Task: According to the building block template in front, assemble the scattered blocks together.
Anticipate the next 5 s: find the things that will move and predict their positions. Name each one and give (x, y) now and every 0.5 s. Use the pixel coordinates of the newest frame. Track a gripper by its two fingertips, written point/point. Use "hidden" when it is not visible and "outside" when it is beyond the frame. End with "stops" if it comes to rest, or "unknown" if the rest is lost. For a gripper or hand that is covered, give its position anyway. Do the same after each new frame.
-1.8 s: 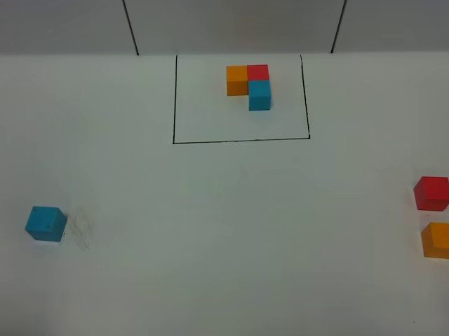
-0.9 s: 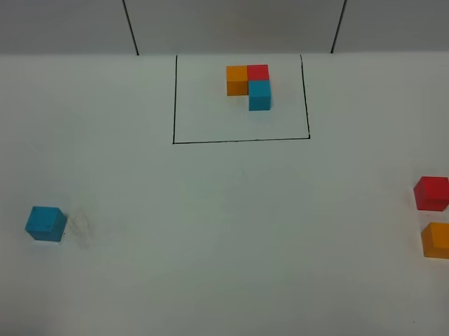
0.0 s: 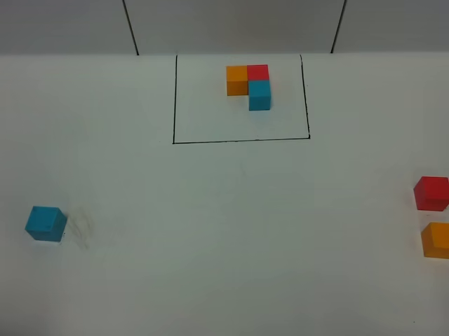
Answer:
blue cube: (46, 224) (46, 224) (46, 224) (46, 224) (46, 224) (46, 224) (47, 224) (49, 224) (60, 221) (83, 213) (113, 209)
left gripper: outside outside outside outside (32, 212)/(0, 210) (63, 220)/(4, 219) (69, 227)/(20, 225) (66, 227)/(31, 224) (73, 227)/(46, 217) (87, 226)/(77, 200) (110, 227)/(110, 192)

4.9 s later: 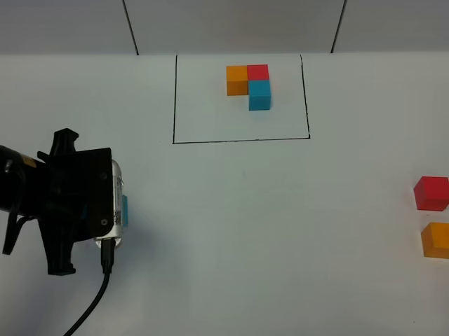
blue cube: (107, 211) (146, 200) (186, 190) (227, 191) (237, 203) (239, 211) (240, 215) (242, 216) stops
left gripper: (104, 228)/(104, 193) (144, 218)/(143, 183) (185, 209)/(183, 174) (226, 210)/(222, 175) (237, 219)/(233, 186) (240, 227)/(235, 194) (241, 231)/(237, 199) (243, 232)/(238, 200) (246, 235)/(237, 196) (247, 234)/(236, 183) (244, 213)/(235, 161)

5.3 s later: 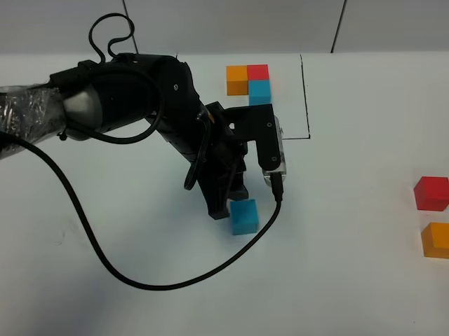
left gripper: (243, 195)/(235, 146) (247, 174)/(221, 138) (255, 144)/(214, 132) (196, 108)/(150, 106) (95, 120)/(46, 120) (10, 183)/(0, 181) outside outside outside outside outside

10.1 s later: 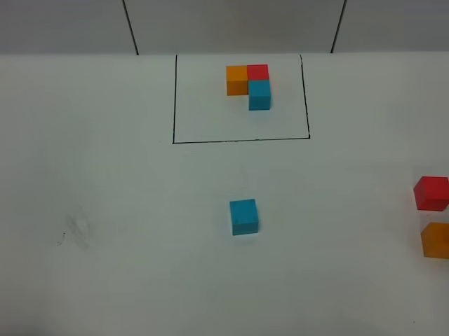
red cube: (432, 193) (432, 193) (432, 193) (432, 193) (432, 193) (431, 193) (426, 192) hidden (378, 113) hidden hidden
right gripper: outside (442, 182)/(448, 180) (422, 179)/(448, 177) (410, 183)/(448, 182) (402, 192)/(448, 190) (406, 196)/(448, 195) (410, 186)/(442, 186) (400, 150)/(431, 150) (351, 115)/(382, 114) (292, 117)/(323, 116) (264, 120)/(295, 119)

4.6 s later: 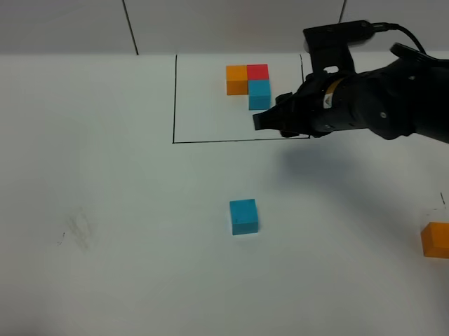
red cube: hidden hidden hidden (255, 133) (232, 143) (228, 167) (234, 175) (241, 176) (247, 178) (246, 182) (246, 188)
right gripper: (281, 118)/(311, 117) (260, 120)/(291, 119) (252, 128)/(282, 128) (241, 133)/(271, 133) (217, 144)/(248, 142) (214, 169)/(244, 166) (219, 177)/(250, 173) (226, 178)/(256, 175) (231, 180)/(262, 177) (231, 184)/(262, 181) (230, 189)/(262, 187)

